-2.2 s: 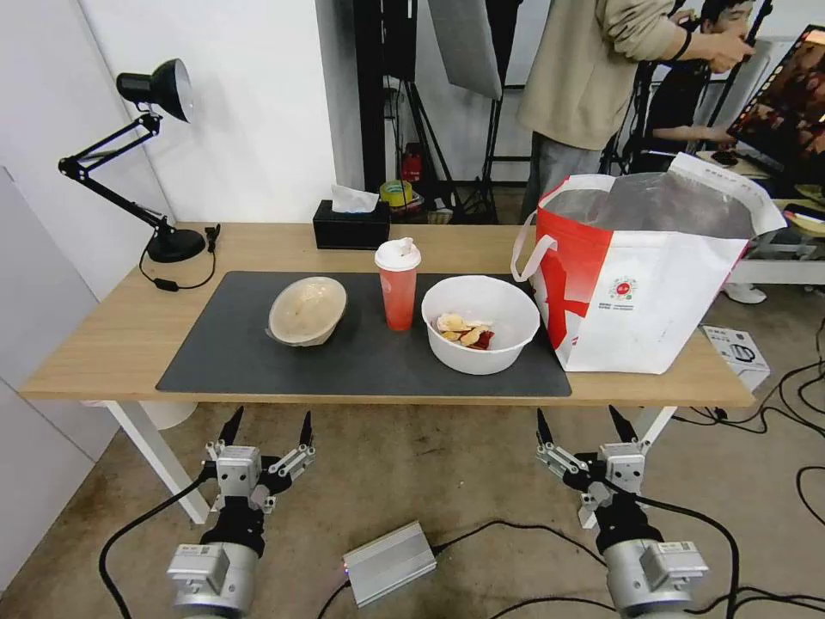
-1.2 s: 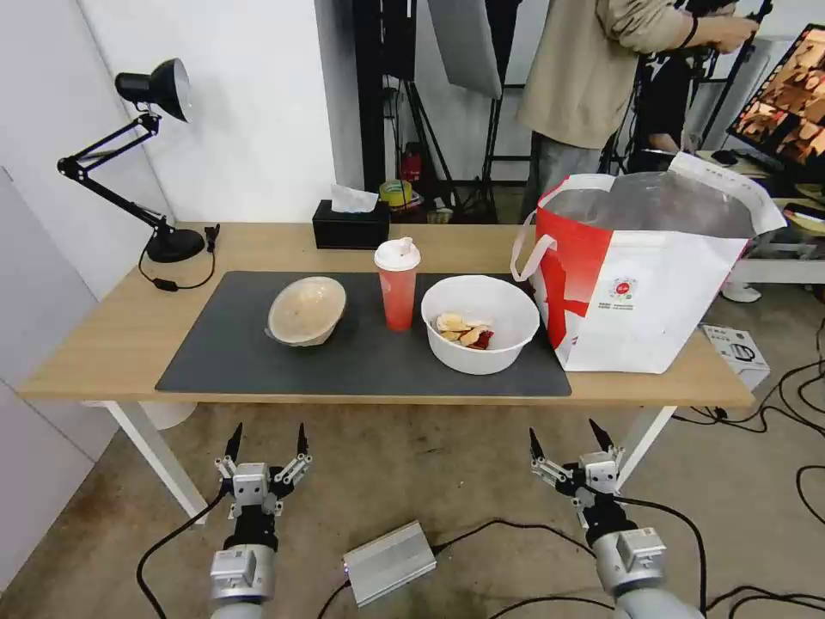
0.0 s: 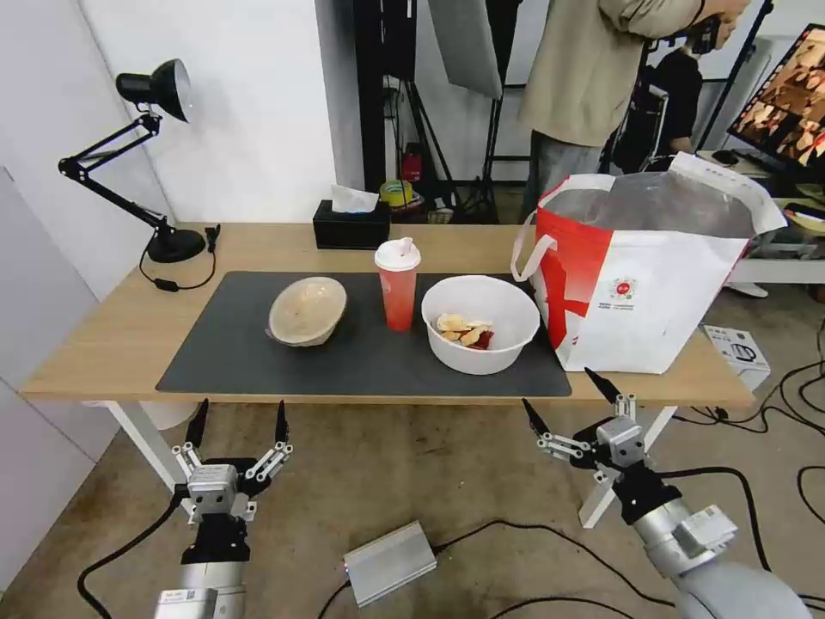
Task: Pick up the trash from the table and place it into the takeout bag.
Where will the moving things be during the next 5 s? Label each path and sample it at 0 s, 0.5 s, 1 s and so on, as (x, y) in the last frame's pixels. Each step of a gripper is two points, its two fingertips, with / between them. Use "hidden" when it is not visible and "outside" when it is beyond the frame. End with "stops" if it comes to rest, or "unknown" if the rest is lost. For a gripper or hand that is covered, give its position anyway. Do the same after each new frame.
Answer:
robot's left gripper: (205, 405)/(283, 405) (207, 396)/(286, 398) (219, 396)/(296, 400) (227, 402)/(302, 408) (237, 413)/(309, 419) (238, 420)/(309, 426) stops
robot's right gripper: (587, 370)/(525, 401) (569, 353)/(502, 396) (560, 325)/(500, 371) (551, 297)/(499, 345) (518, 307)/(475, 354) (494, 315)/(459, 364) (487, 314)/(456, 361) (488, 318)/(457, 363) (484, 324)/(455, 367) (485, 327)/(459, 367) (474, 338)/(463, 354)

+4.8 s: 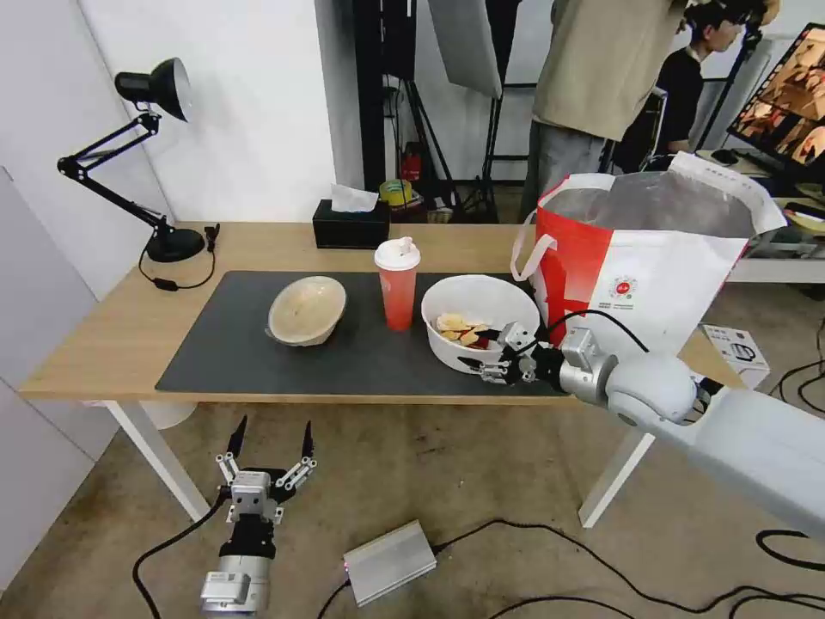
white bowl with food scraps: (480, 324) (496, 316) (502, 315) (500, 316) (489, 321) (477, 322) (470, 309) (487, 259) (521, 191) (601, 133) (665, 123)
robot's right gripper: (479, 333)/(461, 359) (470, 345)/(468, 347) (469, 346)/(469, 346) (467, 342)/(467, 342) (457, 338)/(456, 338) (447, 342)/(447, 342) (439, 337)/(439, 337) (453, 290)/(453, 290) (495, 218)/(495, 218) (564, 164)/(564, 165) (621, 147)/(620, 148)

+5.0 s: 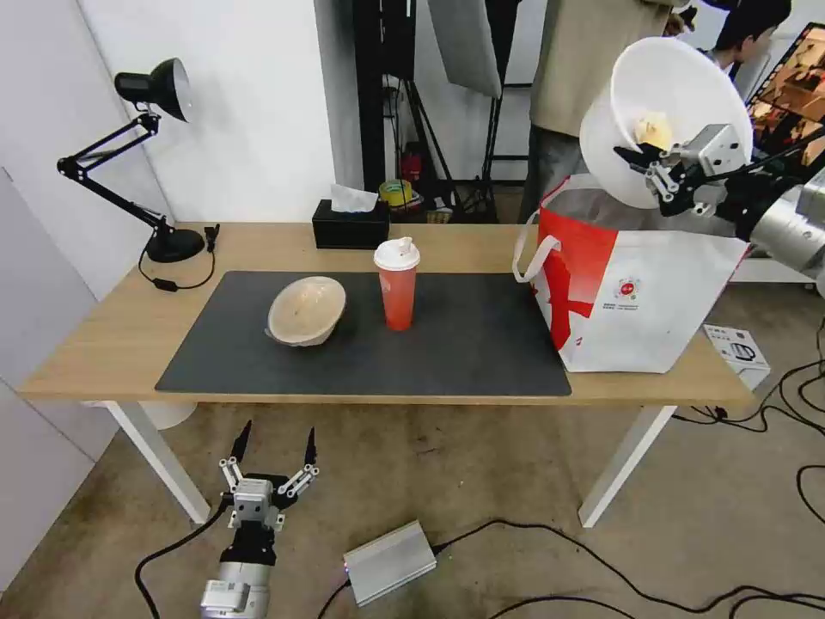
white bowl with food scraps: (665, 123) (692, 129) (698, 147) (698, 153) (696, 155) (690, 155) (675, 162) hidden hidden hidden hidden
robot's left gripper: (248, 426)/(314, 432) (251, 422)/(316, 428) (253, 426)/(317, 434) (254, 429)/(317, 436) (255, 431)/(318, 439) (258, 433)/(321, 440) (257, 434)/(320, 441) (258, 435)/(320, 441) (259, 434)/(322, 441) (252, 431)/(317, 438) (232, 421)/(303, 428)
robot's right gripper: (621, 147)/(620, 148) (644, 145)/(643, 145) (655, 163)/(655, 163) (650, 172)/(649, 172) (648, 173)/(648, 173) (641, 172)/(641, 172) (635, 170)/(628, 176) (648, 162)/(611, 192) (661, 153)/(609, 195) (664, 135)/(607, 180) (655, 112)/(591, 163)

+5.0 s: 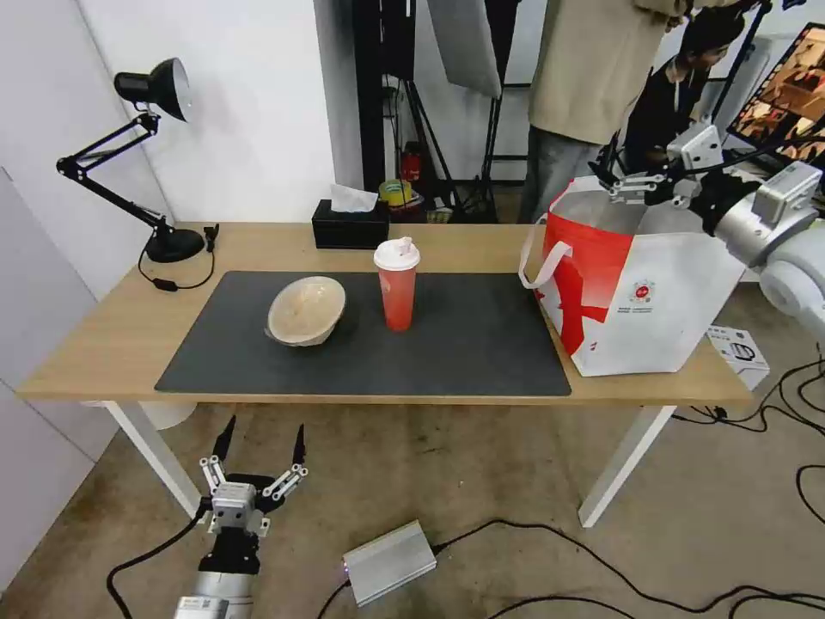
robot's left gripper: (232, 421)/(303, 428) (223, 409)/(298, 416) (212, 398)/(290, 404) (218, 392)/(297, 400) (224, 388)/(302, 397) (224, 392)/(301, 400) (218, 385)/(295, 394) (218, 389)/(294, 397) (218, 394)/(295, 402) (206, 402)/(285, 410) (211, 402)/(290, 409)
robot's right gripper: (655, 112)/(591, 163) (628, 104)/(557, 156) (594, 170)/(523, 207) (597, 221)/(525, 252) (601, 285)/(528, 310) (595, 323)/(525, 345) (589, 358)/(523, 380) (584, 373)/(517, 395) (579, 374)/(513, 397) (547, 362)/(485, 388) (514, 333)/(461, 360)

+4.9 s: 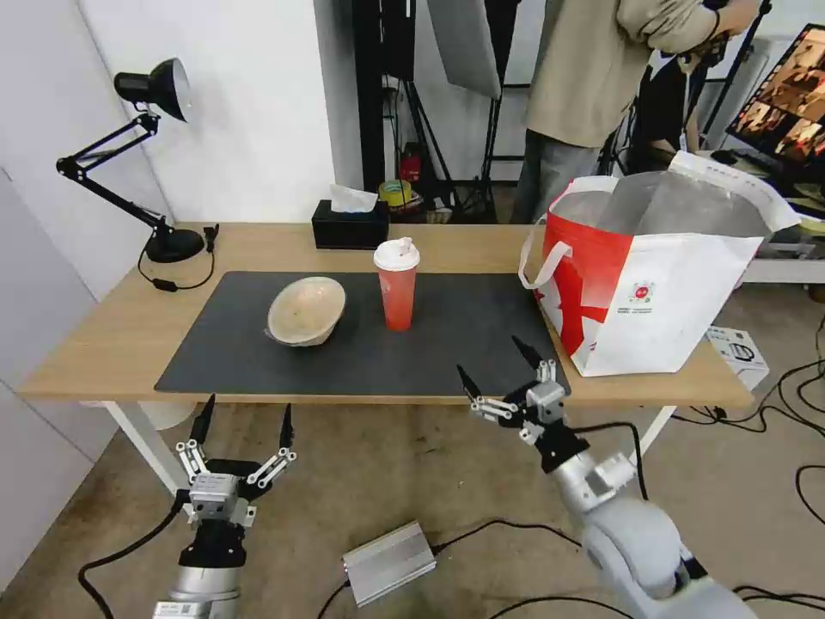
robot's left gripper: (211, 401)/(290, 408) (210, 403)/(288, 409) (217, 404)/(294, 410) (211, 406)/(289, 411) (205, 409)/(282, 412) (201, 408)/(277, 410) stops
robot's right gripper: (515, 340)/(461, 368) (516, 305)/(467, 330) (500, 286)/(454, 309) (475, 289)/(432, 312) (455, 293)/(413, 316) (441, 292)/(400, 315) (432, 287)/(392, 311) (430, 280)/(390, 302) (426, 281)/(388, 303) (421, 283)/(383, 303) (417, 280)/(379, 299)

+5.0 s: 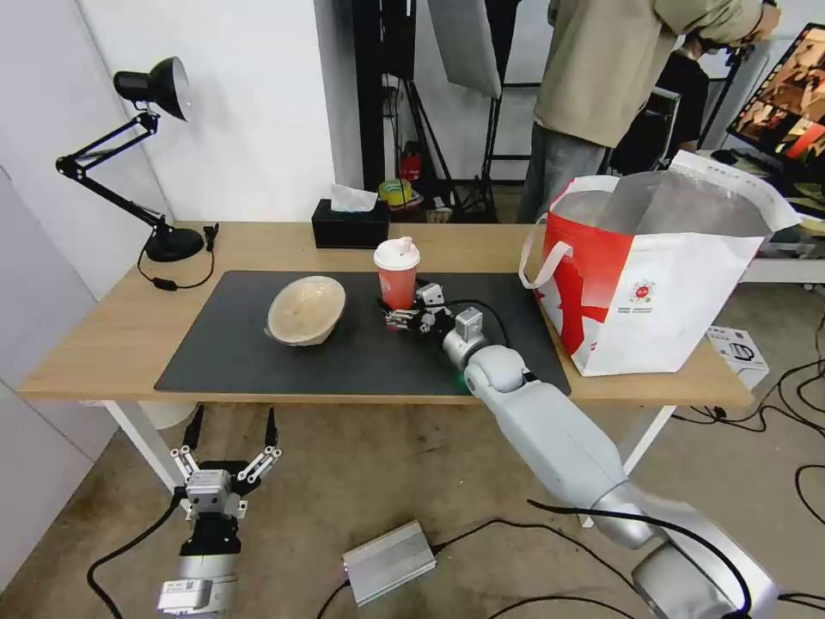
red cup with white lid: (397, 282) (397, 282) (401, 277) (401, 274) (405, 254) (405, 216) (433, 168) (490, 115) (565, 67) (617, 63) (652, 89)
robot's left gripper: (200, 411)/(273, 412) (200, 410)/(273, 411) (200, 410)/(273, 411) (196, 410)/(270, 411) (197, 406)/(271, 407) (196, 401)/(271, 403) (194, 397)/(272, 401) (209, 398)/(286, 403) (217, 398)/(292, 404) stops
robot's right gripper: (416, 280)/(378, 299) (413, 284)/(378, 303) (400, 289)/(387, 297) (396, 288)/(394, 289) (399, 269)/(397, 270) (397, 238)/(395, 239) (412, 194)/(410, 196) (470, 144)/(468, 146) (539, 89)/(536, 91) (596, 89)/(593, 91) (633, 113)/(630, 116)

